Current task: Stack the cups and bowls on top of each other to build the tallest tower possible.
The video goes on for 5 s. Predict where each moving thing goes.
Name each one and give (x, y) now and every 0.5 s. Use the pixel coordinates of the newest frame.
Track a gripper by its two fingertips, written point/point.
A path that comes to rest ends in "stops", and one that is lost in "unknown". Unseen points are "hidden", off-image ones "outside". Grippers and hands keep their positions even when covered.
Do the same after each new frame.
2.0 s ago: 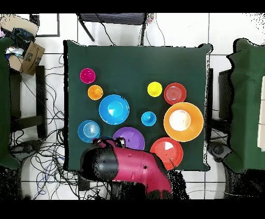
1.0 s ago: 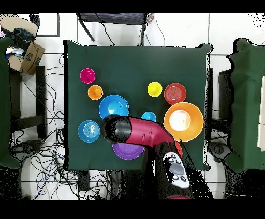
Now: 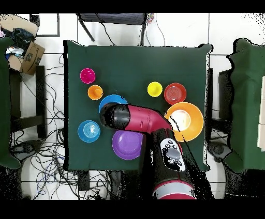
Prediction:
gripper: (113, 110)/(122, 110) (113, 109)/(122, 109) (113, 107)/(122, 107) (113, 106)/(122, 106) (114, 103)/(122, 103) (114, 103)/(122, 103) (114, 103)/(122, 103) (113, 104)/(122, 104) (114, 103)/(122, 103) (114, 102)/(123, 102) (116, 101)/(125, 101)

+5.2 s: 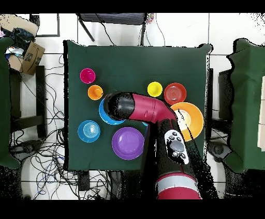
gripper: (117, 101)/(126, 101) (123, 99)/(131, 99) (133, 95)/(142, 97) (137, 97)/(146, 99) (141, 102)/(150, 104) (144, 103)/(152, 105) (144, 103)/(152, 105) (143, 103)/(152, 105) (141, 102)/(149, 103) (140, 102)/(148, 103) (143, 100)/(151, 102)

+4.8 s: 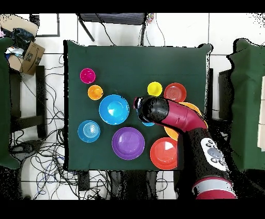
gripper: (141, 101)/(149, 103) (145, 99)/(154, 100) (148, 95)/(156, 97) (148, 94)/(156, 95) (146, 94)/(154, 96) (144, 94)/(152, 96) (145, 93)/(153, 94) (147, 89)/(155, 91) (147, 87)/(155, 89) (144, 91)/(152, 92) (143, 94)/(151, 96)

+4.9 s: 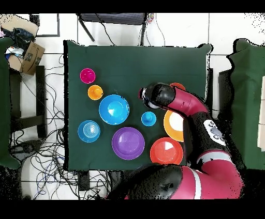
gripper: (143, 94)/(151, 95) (143, 96)/(150, 97) (143, 95)/(151, 96) (144, 91)/(152, 92) (146, 88)/(153, 89) (146, 88)/(153, 89) (147, 88)/(152, 89) (150, 88)/(150, 88) (150, 87)/(150, 87) (152, 87)/(152, 87) (155, 84)/(155, 84)

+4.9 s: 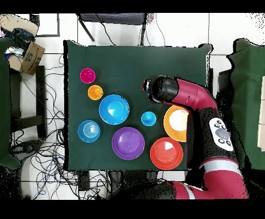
yellow cup: hidden hidden hidden hidden (176, 89) (176, 90) (175, 91) (174, 94) (172, 97) stops
gripper: (154, 84)/(154, 84) (159, 84)/(159, 84) (165, 87)/(165, 87) (169, 89)/(169, 89) (169, 89)/(169, 89) (169, 88)/(169, 88) (168, 89)/(168, 89) (167, 92)/(167, 92) (166, 97)/(166, 97) stops

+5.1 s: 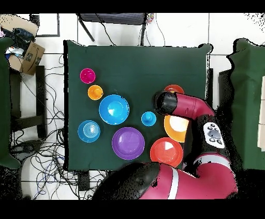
yellow cup: (171, 99) hidden (161, 100) (159, 98) (155, 94) (155, 89) (155, 86) (156, 86) (153, 89) hidden hidden
small red bowl: (173, 96) (170, 98) (167, 98) (163, 98) (159, 97) hidden hidden hidden hidden (151, 96) (151, 96)
gripper: (165, 99)/(165, 99) (162, 100)/(162, 100) (157, 100)/(157, 100) (152, 97)/(152, 97) (148, 92)/(148, 92) (149, 85)/(149, 85) (149, 82)/(149, 82) (149, 82)/(149, 82) (146, 86)/(146, 86) (142, 92)/(142, 92) (143, 94)/(143, 94)

